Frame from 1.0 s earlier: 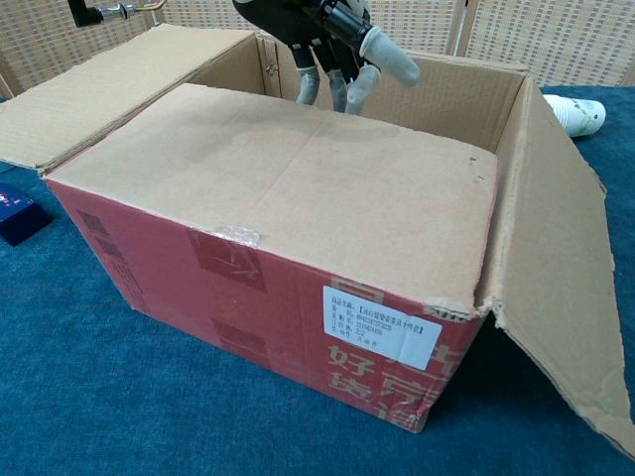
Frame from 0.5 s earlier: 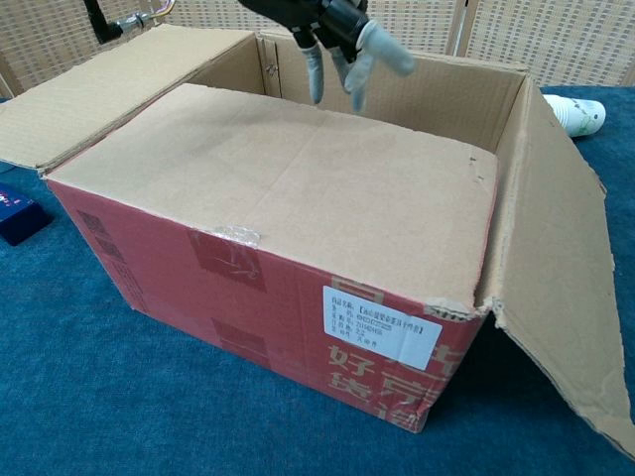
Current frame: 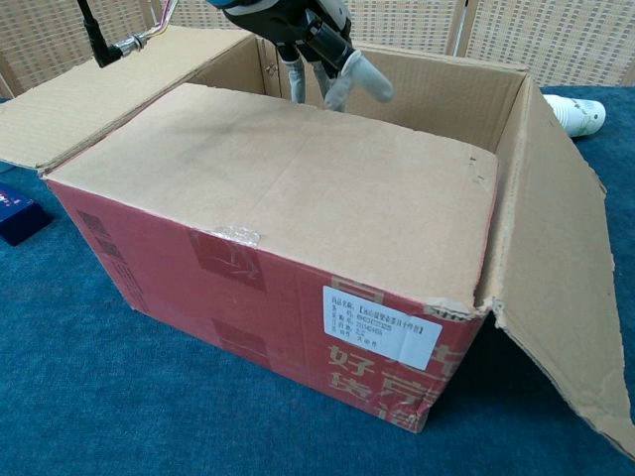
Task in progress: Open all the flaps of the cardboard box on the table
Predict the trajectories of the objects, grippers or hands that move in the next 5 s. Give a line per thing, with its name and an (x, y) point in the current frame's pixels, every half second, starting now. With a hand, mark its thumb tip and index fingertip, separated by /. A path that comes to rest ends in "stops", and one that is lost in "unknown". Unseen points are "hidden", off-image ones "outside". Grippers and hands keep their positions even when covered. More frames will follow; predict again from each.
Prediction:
long cardboard box flap: (296, 184) (296, 189) (296, 171) (300, 152) (298, 126) (293, 105) (293, 96) (301, 102) (227, 302) (208, 348) (208, 347)
five-fingered robot hand: (385, 94)/(330, 106) (373, 123)/(321, 131) (381, 88)/(328, 117) (397, 16)/(321, 71) outside outside outside outside (304, 20)/(179, 188) (287, 4)/(254, 93) outside

